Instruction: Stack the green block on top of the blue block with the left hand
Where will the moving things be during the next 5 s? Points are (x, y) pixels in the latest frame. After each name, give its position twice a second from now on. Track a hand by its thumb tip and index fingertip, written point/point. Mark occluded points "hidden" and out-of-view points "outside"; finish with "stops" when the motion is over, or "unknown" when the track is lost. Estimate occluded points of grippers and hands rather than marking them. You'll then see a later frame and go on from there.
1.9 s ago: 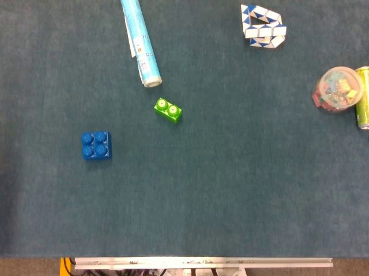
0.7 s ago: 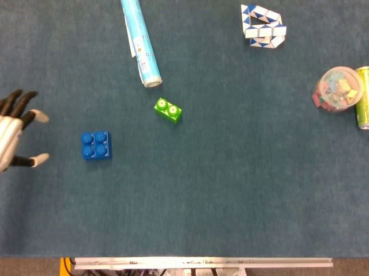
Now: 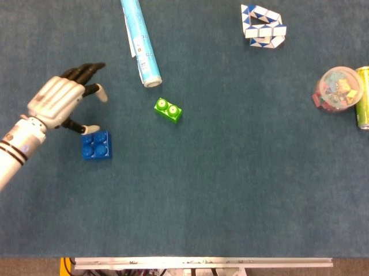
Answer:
green block: (168, 110) (168, 110) (168, 110) (168, 110) (168, 110) (168, 110) (166, 114) (164, 116) (153, 112) (128, 107) (119, 110)
left robot hand: (99, 128)/(105, 101) (126, 123)/(136, 99) (139, 122)/(160, 89) (149, 125)/(169, 96) (157, 125)/(176, 99) (157, 121)/(171, 101) (158, 121)/(169, 105) (157, 121)/(166, 107) (146, 119)/(154, 103) (123, 116)/(126, 98) (115, 120)/(116, 102)

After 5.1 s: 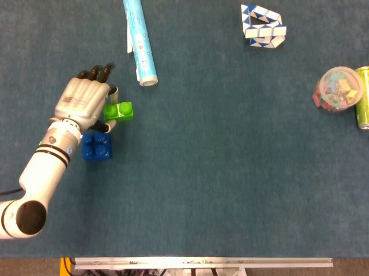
green block: (118, 112) (107, 117) (95, 124) (91, 131) (94, 133) (92, 134) (91, 134) (91, 136) (88, 137) (87, 140) (88, 142)
left robot hand: (115, 121)/(115, 103) (104, 128)/(103, 109) (92, 135)/(91, 116) (89, 141)/(87, 123) (90, 144)/(90, 125) (89, 144)/(89, 126) (88, 143)/(87, 126) (87, 145)/(87, 127) (85, 147)/(85, 129) (85, 149)/(83, 132) (86, 151)/(86, 134)

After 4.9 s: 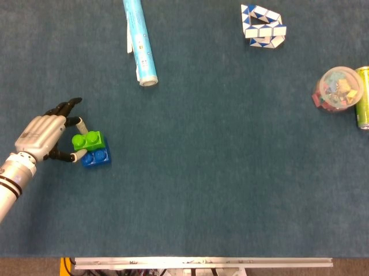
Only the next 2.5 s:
left robot hand: (86, 151)/(85, 133) (87, 153)/(87, 135) (86, 153)/(91, 127) (78, 148)/(82, 121) (58, 146)/(59, 121) (36, 148)/(35, 127)

